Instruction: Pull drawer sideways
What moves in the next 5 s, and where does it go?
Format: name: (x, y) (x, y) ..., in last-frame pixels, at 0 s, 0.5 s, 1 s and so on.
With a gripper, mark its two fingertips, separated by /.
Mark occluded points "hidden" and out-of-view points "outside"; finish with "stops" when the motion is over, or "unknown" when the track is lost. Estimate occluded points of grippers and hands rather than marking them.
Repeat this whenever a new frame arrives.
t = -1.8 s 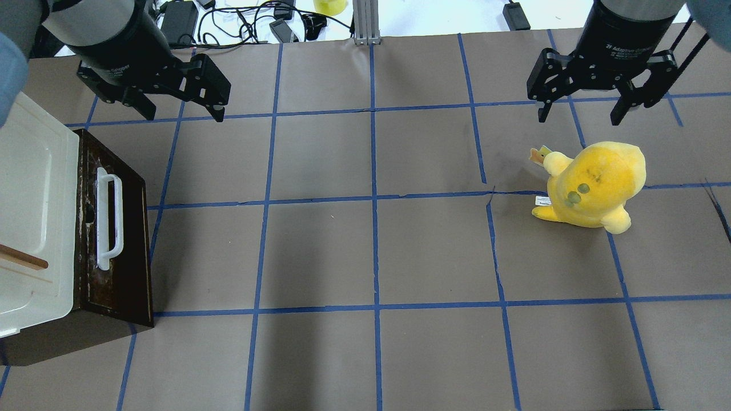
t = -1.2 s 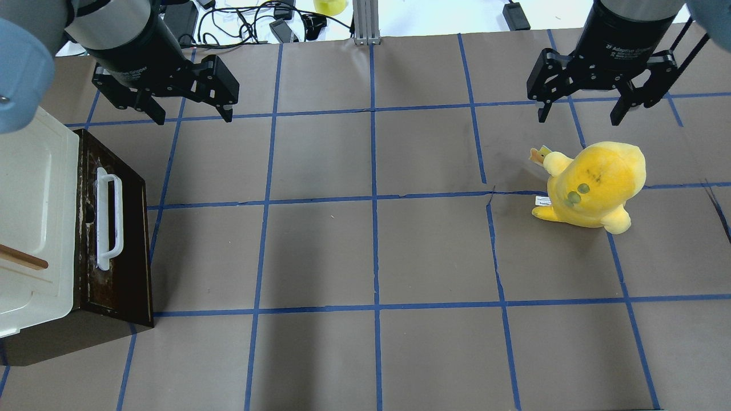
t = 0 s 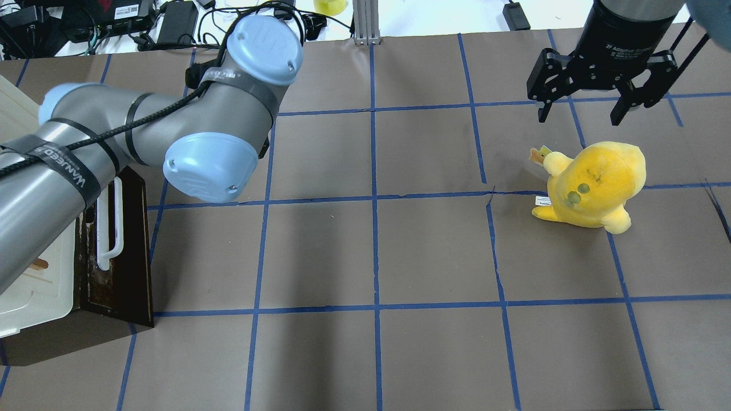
robot's left gripper: (180, 168)/(231, 164) (126, 191)/(176, 191) (105, 189)/(151, 197) (103, 199)/(143, 209) (92, 197)/(130, 211) (89, 193)/(125, 208) (92, 196)/(121, 209) (95, 199)/(119, 209) (97, 202)/(118, 211) stops

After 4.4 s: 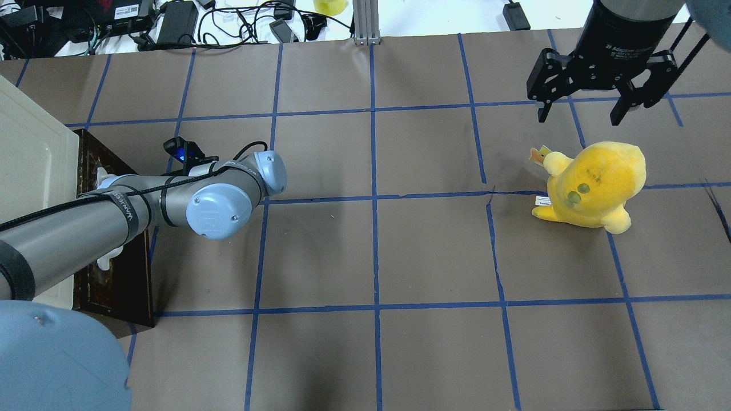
dark wooden drawer with white handle: (69, 227) (69, 227) (69, 227) (69, 227) (70, 227) (75, 227) (83, 225) (91, 223) (98, 221) (104, 221) (113, 220)
robot's left gripper: (99, 203)/(116, 210) (100, 204)/(114, 209) (104, 206)/(114, 210) (105, 206)/(113, 208) (106, 204)/(114, 207) (110, 205)/(117, 208) (123, 201)/(130, 204) (131, 195)/(139, 198) (140, 190)/(148, 194) (145, 189)/(152, 192) (155, 186)/(163, 189)

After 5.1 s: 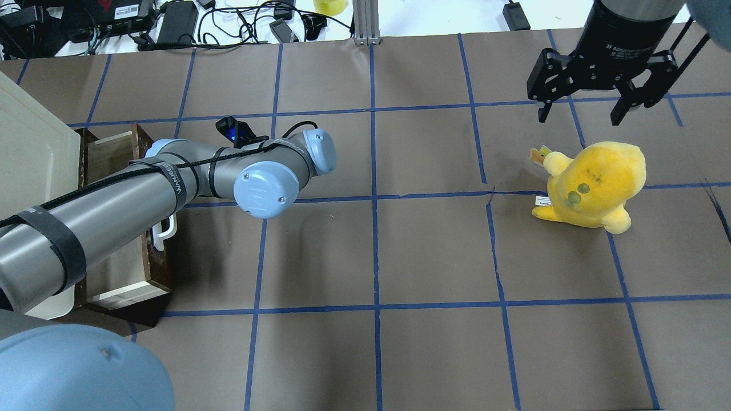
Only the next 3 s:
dark wooden drawer with white handle: (115, 219) (129, 217) stops
robot's left gripper: (159, 184)/(166, 188) (175, 179)/(183, 183) (164, 166)/(187, 181) (167, 141)/(205, 166) (187, 119)/(237, 136) (176, 102)/(233, 100) (153, 110)/(213, 104)

